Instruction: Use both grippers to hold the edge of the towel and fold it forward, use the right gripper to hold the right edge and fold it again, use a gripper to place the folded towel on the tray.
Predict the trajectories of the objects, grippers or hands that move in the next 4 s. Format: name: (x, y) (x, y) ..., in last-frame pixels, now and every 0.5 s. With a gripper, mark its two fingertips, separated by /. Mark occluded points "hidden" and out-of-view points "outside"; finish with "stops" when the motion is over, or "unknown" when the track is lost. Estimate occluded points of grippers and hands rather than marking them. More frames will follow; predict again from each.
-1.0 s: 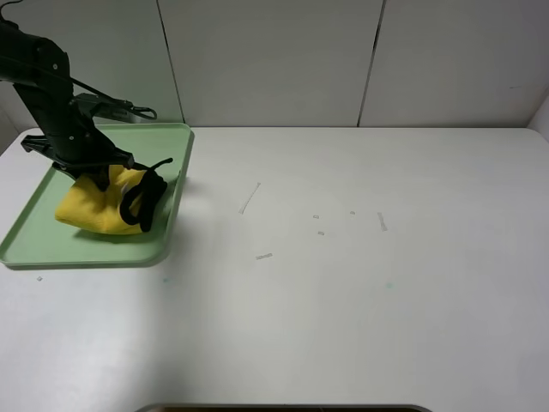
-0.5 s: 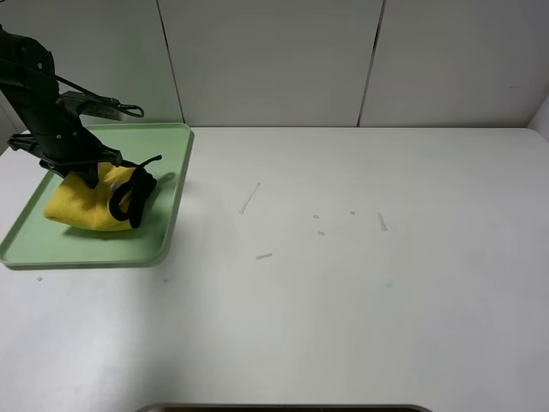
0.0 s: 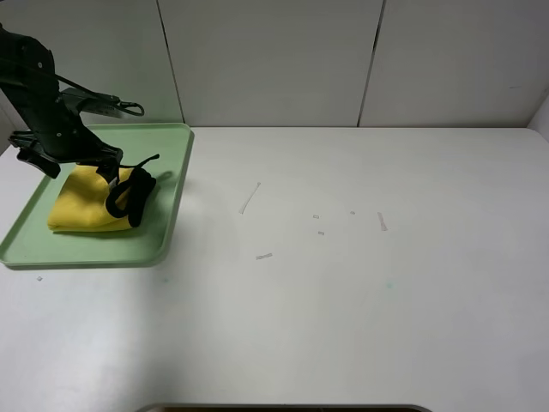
left gripper: (55, 178)/(112, 183) (35, 164)/(101, 171) (17, 173)/(79, 179) (2, 206)/(47, 209) outside outside outside outside outside

